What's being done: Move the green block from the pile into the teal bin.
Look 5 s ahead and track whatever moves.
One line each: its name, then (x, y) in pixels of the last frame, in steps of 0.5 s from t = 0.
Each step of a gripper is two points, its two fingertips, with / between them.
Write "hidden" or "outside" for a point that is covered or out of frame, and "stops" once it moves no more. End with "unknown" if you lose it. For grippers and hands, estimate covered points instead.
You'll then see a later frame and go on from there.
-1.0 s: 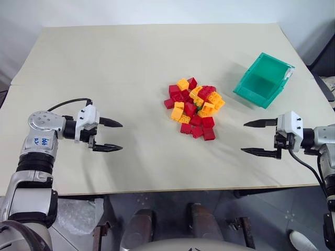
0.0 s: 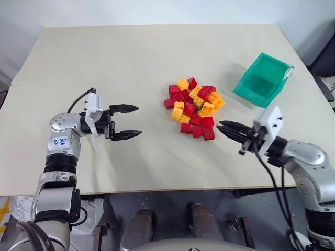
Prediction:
green block: (199, 108) hidden hidden (222, 98) (225, 100) (225, 100) (227, 99) (229, 99) (230, 100) (230, 102) (228, 103)
long yellow block: (216, 101) (219, 100) (236, 104) (247, 107) (249, 109) (249, 109) (250, 112) (249, 113) (250, 113) (251, 112) (248, 111)
yellow block: (207, 110) hidden hidden hidden (230, 110) (231, 110) (232, 111) (230, 111) (232, 113) stops
small yellow block: (213, 97) (214, 96) (224, 93) (231, 91) (233, 93) (233, 93) hidden (241, 98) hidden (244, 103) (242, 103)
small yellow block: (199, 101) (199, 99) (208, 95) (214, 92) (217, 93) (217, 93) (220, 94) (218, 90) stops
small yellow block: (196, 93) (195, 91) (195, 83) (196, 77) (198, 77) (198, 77) (200, 77) (195, 77) stops
red block: (209, 90) (208, 88) (208, 72) (208, 61) (210, 62) (210, 62) (212, 62) (207, 61) stops
red block: (190, 109) (191, 108) (201, 105) (207, 102) (209, 102) (210, 103) (212, 102) (213, 102) (208, 107) (206, 108) (205, 108)
red block: (204, 94) (203, 92) (208, 91) (211, 91) (213, 91) (214, 91) (219, 88) (223, 88) stops
red block: hidden hidden hidden (209, 94) (211, 94) (212, 93) (224, 90) (234, 94) hidden (231, 95) (230, 94)
left gripper: (139, 108)/(142, 132) (140, 96)/(147, 120) (140, 98)/(147, 122) (140, 101)/(147, 125) (142, 101)/(148, 125) (144, 102)/(151, 126) (143, 104)/(150, 128) (143, 104)/(151, 127) (141, 104)/(150, 126) (142, 102)/(151, 125) (144, 101)/(153, 124)
right gripper: (219, 122)/(216, 126) (185, 108)/(183, 110) (201, 101)/(199, 103) (221, 101)/(216, 105) (262, 101)/(244, 119) (233, 88)/(216, 105) (222, 89)/(210, 100) (227, 92)/(219, 101) (225, 94)/(218, 105) (226, 90)/(221, 97) (229, 98)/(223, 109)

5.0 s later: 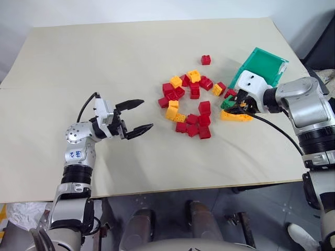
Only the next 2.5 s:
green block: (228, 103) (230, 104) (228, 104) (228, 94) (269, 63) hidden
long yellow block: (248, 111) (251, 112) (253, 112) stops
yellow block: (231, 115) (234, 115) (236, 115) stops
small yellow block: (242, 104) (246, 105) hidden hidden (250, 104) (248, 102)
left gripper: (144, 101)/(153, 124) (143, 101)/(152, 125) (143, 100)/(153, 124) (145, 100)/(154, 124) (180, 81)/(194, 100) (153, 91)/(167, 108)
right gripper: (230, 99)/(224, 110) (230, 95)/(226, 107) (227, 95)/(218, 112) (229, 89)/(221, 102) (262, 56)/(255, 69) (250, 77)/(234, 93)

